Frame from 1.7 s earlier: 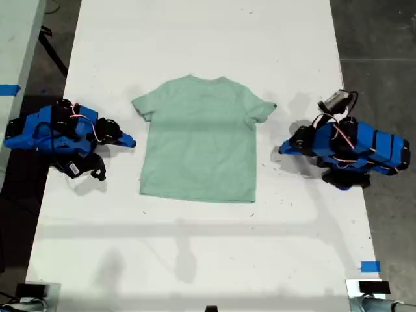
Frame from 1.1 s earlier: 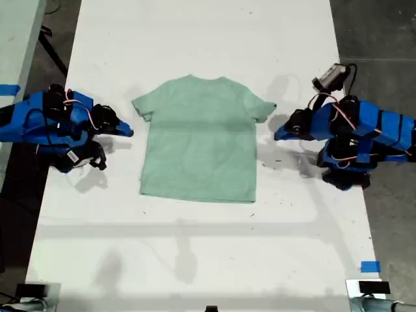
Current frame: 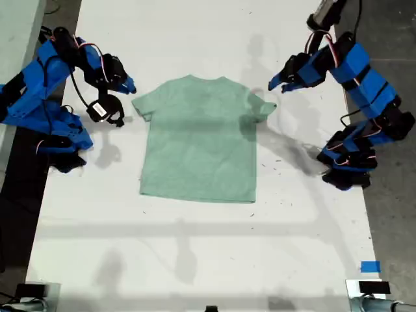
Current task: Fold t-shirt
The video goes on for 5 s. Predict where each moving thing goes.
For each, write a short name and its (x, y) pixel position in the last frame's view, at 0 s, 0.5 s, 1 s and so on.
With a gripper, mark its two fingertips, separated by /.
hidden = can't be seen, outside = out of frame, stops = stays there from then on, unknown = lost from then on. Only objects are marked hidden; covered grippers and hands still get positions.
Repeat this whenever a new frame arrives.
robot's left gripper: (129, 92)/(131, 91) (130, 92)/(133, 91) (130, 93)/(133, 92) (129, 94)/(132, 94) (127, 95)/(131, 94) (127, 95)/(131, 94) (127, 96)/(131, 95) (127, 97)/(132, 96) (131, 96)/(140, 94) (145, 88)/(156, 87) (151, 91)/(162, 90)
robot's right gripper: (283, 89)/(276, 87) (289, 90)/(272, 83) (282, 105)/(266, 99) (280, 110)/(267, 105) (281, 109)/(280, 108) (282, 91)/(281, 91) (234, 94)/(233, 93) (220, 106)/(207, 102) (257, 87)/(245, 83) (276, 99)/(265, 96) (280, 104)/(272, 101)

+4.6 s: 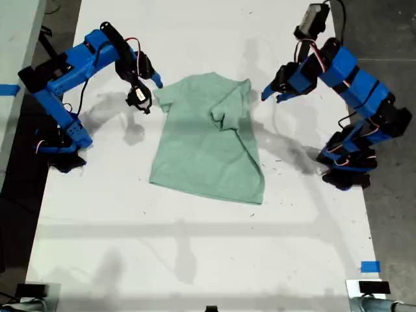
mint green t-shirt: (207, 138) (207, 138) (207, 138) (199, 133) (191, 128) stops
robot's left gripper: (146, 88)/(158, 88) (151, 92)/(163, 91) (155, 94)/(163, 94) (148, 79)/(148, 79) (159, 69)/(160, 69) (194, 85)/(195, 85) (183, 71)/(195, 70) (163, 90)/(175, 92) (151, 108)/(162, 109) (150, 111)/(161, 113) (149, 111)/(160, 113)
robot's right gripper: (277, 100)/(267, 97) (281, 104)/(272, 102) (288, 108)/(280, 106) (293, 112)/(286, 109) (294, 113)/(287, 110) (295, 125)/(288, 122) (287, 127)/(280, 124) (267, 137)/(255, 138) (255, 142)/(242, 146) (246, 146)/(233, 150) (243, 148)/(240, 149)

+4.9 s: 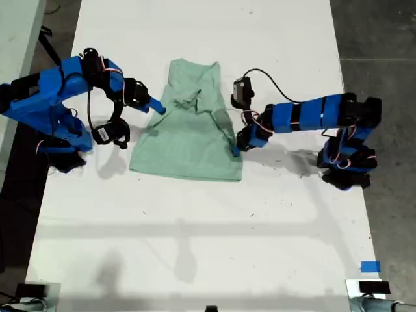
mint green t-shirt: (189, 127) (192, 129) (196, 130) stops
robot's left gripper: (150, 111)/(161, 113) (149, 111)/(159, 112) (147, 112)/(157, 113) (147, 112)/(158, 113) (147, 112)/(157, 113) (144, 135)/(154, 137) (148, 147)/(159, 149) (151, 150)/(161, 152) (152, 152)/(155, 153) (150, 145)/(150, 145) (185, 152)/(185, 152)
robot's right gripper: (245, 149)/(238, 151) (242, 147)/(242, 148) (255, 147)/(254, 147) (221, 150)/(220, 150) (221, 153)/(205, 156) (244, 130)/(230, 131) (249, 132)/(237, 133) (250, 133)/(239, 134) (254, 134)/(243, 135) stops

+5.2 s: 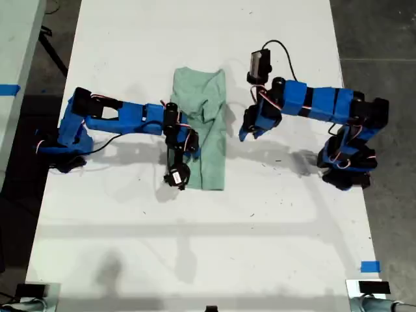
robot's left gripper: (193, 156)/(195, 156) (173, 138)/(187, 141) (137, 136)/(149, 139) (152, 162)/(163, 167) (160, 170)/(172, 176) (165, 177)/(178, 183) (168, 176)/(169, 176) (161, 196)/(161, 196) (167, 145)/(168, 145) (172, 116)/(172, 116) (153, 69)/(168, 66)
robot's right gripper: (255, 136)/(245, 136) (256, 134)/(247, 135) (258, 143)/(249, 144) (242, 165)/(227, 168) (231, 173)/(216, 176) (229, 178)/(216, 181) (222, 182)/(221, 182) (219, 200)/(217, 200) (214, 148)/(213, 149) (220, 118)/(219, 118) (250, 85)/(234, 82)

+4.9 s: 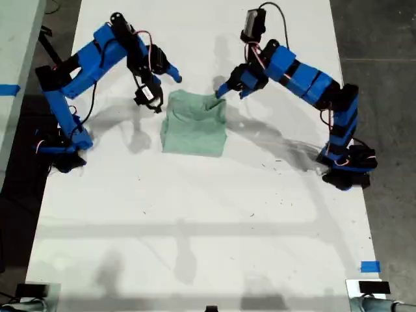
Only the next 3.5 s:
robot's left gripper: (163, 85)/(177, 84) (128, 58)/(142, 53) (126, 115)/(127, 115) (129, 131)/(129, 131) (131, 132)/(131, 132) stops
robot's right gripper: (239, 97)/(221, 95) (292, 81)/(279, 77) (291, 125)/(291, 125) (230, 119)/(230, 119) (199, 125)/(199, 125) (198, 110)/(198, 110) (221, 80)/(221, 80) (268, 120)/(268, 120)

